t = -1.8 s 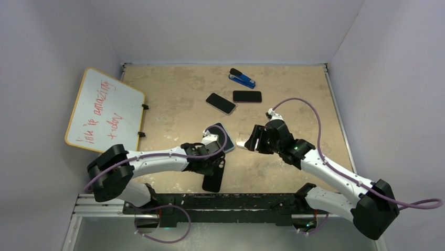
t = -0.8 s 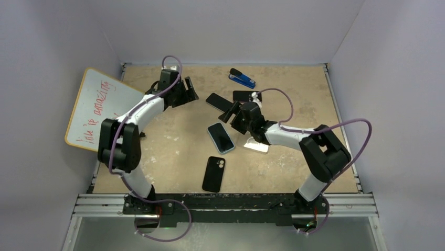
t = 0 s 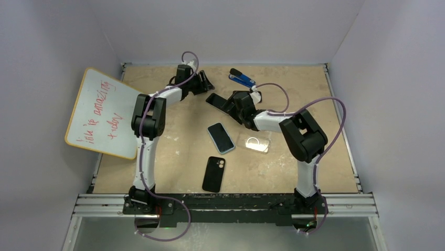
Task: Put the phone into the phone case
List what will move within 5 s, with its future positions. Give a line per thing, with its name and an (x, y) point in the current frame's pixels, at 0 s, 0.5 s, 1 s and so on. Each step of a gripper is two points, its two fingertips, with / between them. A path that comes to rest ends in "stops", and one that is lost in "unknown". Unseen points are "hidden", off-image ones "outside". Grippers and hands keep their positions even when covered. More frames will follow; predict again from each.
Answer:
black smartphone: (220, 103) (218, 105) (222, 110) (224, 114) (225, 116) (230, 130) (234, 143) (234, 145) (233, 146) (226, 148) (215, 157)
robot's left gripper: (207, 90)/(214, 88) (207, 98)/(212, 96) (208, 107)/(212, 105) (208, 117)/(212, 116) (200, 108)/(212, 108) (211, 122)/(222, 137) (223, 133)/(231, 150) (230, 139)/(238, 156) (231, 141)/(238, 156) (223, 144)/(232, 157) (209, 156)/(223, 163)
robot's right gripper: (223, 105)/(234, 114) (220, 104)/(230, 112) (223, 104)/(231, 112) (228, 111)/(229, 112) (229, 112)/(229, 112) (236, 127)/(236, 128) (238, 137)/(239, 138) (237, 139)/(238, 140) (236, 140)/(237, 140) (235, 137)/(241, 140) (241, 137)/(252, 143)

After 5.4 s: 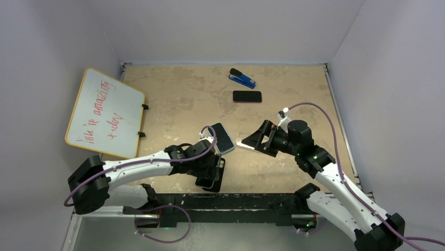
robot's left gripper: (202, 174)/(218, 177) (202, 174)/(218, 177) (205, 172)/(221, 176) (205, 174)/(221, 177) (203, 175)/(223, 179) (202, 172)/(221, 175) (196, 166)/(209, 166) (200, 173)/(206, 174) (205, 173)/(208, 173) (208, 174)/(210, 174) (203, 178)/(209, 178)
robot's right gripper: (243, 141)/(255, 147) (245, 145)/(257, 151) (246, 146)/(258, 151) (246, 146)/(258, 151) (246, 146)/(258, 151) (246, 148)/(257, 153) (241, 156)/(248, 160) (227, 171)/(233, 173) (222, 174)/(228, 175) (219, 173)/(224, 174) (221, 172)/(228, 172)

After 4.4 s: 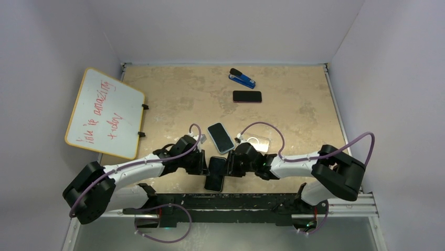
robot's left gripper: (208, 174)/(210, 174) (203, 177)/(209, 177) (206, 182)/(208, 182) (211, 184)/(212, 184) (207, 176)/(213, 175) (211, 177)/(214, 177) (212, 178)/(214, 178) (210, 179)/(214, 178) (209, 174)/(212, 174) stops
robot's right gripper: (219, 173)/(224, 174) (221, 171)/(228, 172) (220, 181)/(227, 181) (224, 181)/(227, 182) (227, 177)/(233, 177) (225, 178)/(231, 178) (222, 176)/(229, 177) (220, 167)/(226, 169) (223, 171)/(234, 175) (217, 170)/(226, 173) (223, 173)/(223, 173)

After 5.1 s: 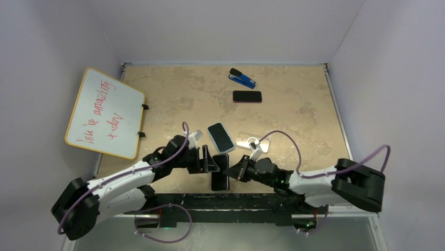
black smartphone: (220, 172) (218, 167) (222, 166) (220, 168) (220, 169) (224, 165) (231, 155) (232, 154) (232, 154) (229, 162) (226, 177)
black phone case: (220, 172) (218, 167) (222, 166) (220, 168) (220, 169) (224, 165) (231, 155) (232, 154) (232, 154) (229, 162) (226, 177)
robot's left gripper: (209, 170)/(219, 169) (207, 150)/(219, 156) (201, 142)/(214, 150) (215, 152)/(218, 156) (218, 155)/(218, 155) (217, 155)/(220, 155) (218, 159)/(220, 160) (221, 162)/(223, 162) (222, 163)/(223, 163) (217, 159)/(222, 159) (213, 153)/(221, 160)
robot's right gripper: (224, 172)/(224, 172) (223, 167)/(223, 167) (228, 166)/(228, 166) (225, 168)/(225, 167) (225, 167)/(225, 164) (222, 162)/(223, 162) (233, 150)/(234, 150) (232, 150)/(232, 151) (232, 150)/(233, 154) (231, 162)/(231, 162) (226, 182)/(226, 182)

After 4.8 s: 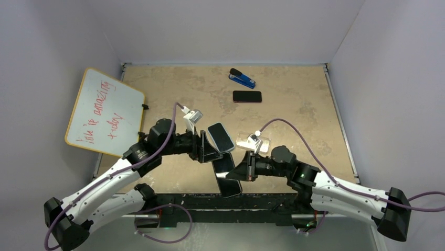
black smartphone: (227, 175) (225, 182) (226, 186) (228, 175) (228, 161) (228, 157) (228, 157) (226, 156) (225, 152) (224, 150) (222, 156)
black phone case: (227, 175) (225, 182) (226, 186) (228, 175) (228, 161) (228, 157) (228, 157) (226, 156) (225, 152) (224, 150) (222, 156)
robot's left gripper: (215, 150)/(222, 155) (216, 161)/(221, 167) (220, 173)/(221, 174) (222, 164)/(222, 164) (215, 148)/(216, 148) (215, 147)/(215, 147) (215, 148)/(215, 148) (214, 145)/(215, 145) (211, 142)/(212, 142) (209, 140)/(210, 140) (211, 147)/(212, 147)
robot's right gripper: (226, 176)/(227, 175) (225, 185)/(226, 185) (227, 189)/(227, 188) (230, 173)/(237, 167) (243, 159)/(250, 158) (243, 157)/(250, 158) (244, 157)/(244, 157) (240, 157)/(242, 157) (235, 162)/(239, 162) (237, 161)/(237, 161) (237, 161)/(243, 160)

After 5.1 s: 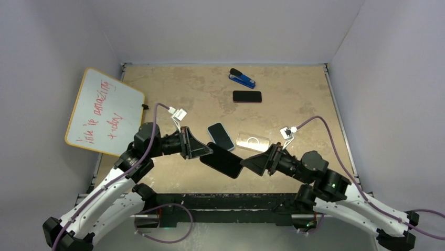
black smartphone: (222, 160) (222, 169) (223, 172) (221, 161) (190, 133) (182, 126) stops
black phone case: (222, 160) (222, 169) (223, 172) (221, 161) (190, 133) (182, 126) stops
robot's left gripper: (212, 150)/(213, 150) (214, 157)/(214, 158) (212, 154)/(214, 157) (175, 126)/(193, 134) (153, 128)/(175, 133) stops
robot's right gripper: (241, 161)/(248, 158) (228, 172)/(236, 164) (224, 173)/(224, 173) (226, 162)/(227, 162) (189, 132)/(190, 133) (180, 124)/(183, 125) (183, 111)/(199, 115) (210, 91)/(228, 92) (218, 86)/(234, 84) (225, 90)/(241, 88) (231, 96)/(247, 93)

